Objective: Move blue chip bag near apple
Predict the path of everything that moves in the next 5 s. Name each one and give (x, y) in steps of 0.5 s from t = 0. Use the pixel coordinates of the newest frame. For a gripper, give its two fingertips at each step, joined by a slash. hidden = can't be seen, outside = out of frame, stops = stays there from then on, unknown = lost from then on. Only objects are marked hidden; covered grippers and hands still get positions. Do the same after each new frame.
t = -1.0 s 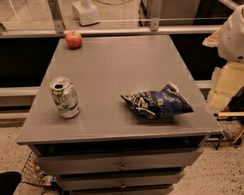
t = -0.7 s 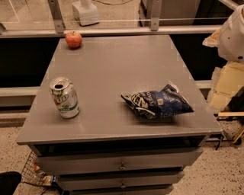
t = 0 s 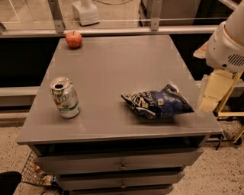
blue chip bag: (158, 103) (158, 103) (158, 103) (158, 103) (158, 103) (158, 104) (157, 108) (156, 107) (154, 107) (153, 100) (149, 82)
robot gripper: (201, 114)/(194, 55) (192, 122)/(187, 67) (186, 128)/(181, 73) (180, 131)/(174, 77) (171, 133)/(165, 80) (165, 130)/(161, 85) (159, 121)/(158, 94) (158, 117)/(158, 98) (157, 113)/(159, 101) (156, 106)/(157, 94) (152, 87)/(153, 76)

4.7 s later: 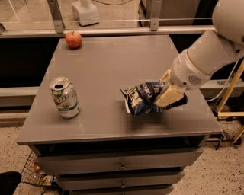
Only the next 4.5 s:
blue chip bag: (153, 97) (147, 74) (141, 55) (133, 39) (125, 35) (118, 36) (114, 36) (110, 36) (108, 37) (108, 37)
robot gripper: (156, 104)/(157, 92) (150, 79)/(151, 68) (144, 60)/(144, 51) (137, 45)/(137, 37) (128, 40)/(129, 33) (121, 41)/(122, 34) (117, 41)/(118, 34) (113, 41)/(114, 35) (111, 42)/(112, 35) (110, 42)/(111, 35)

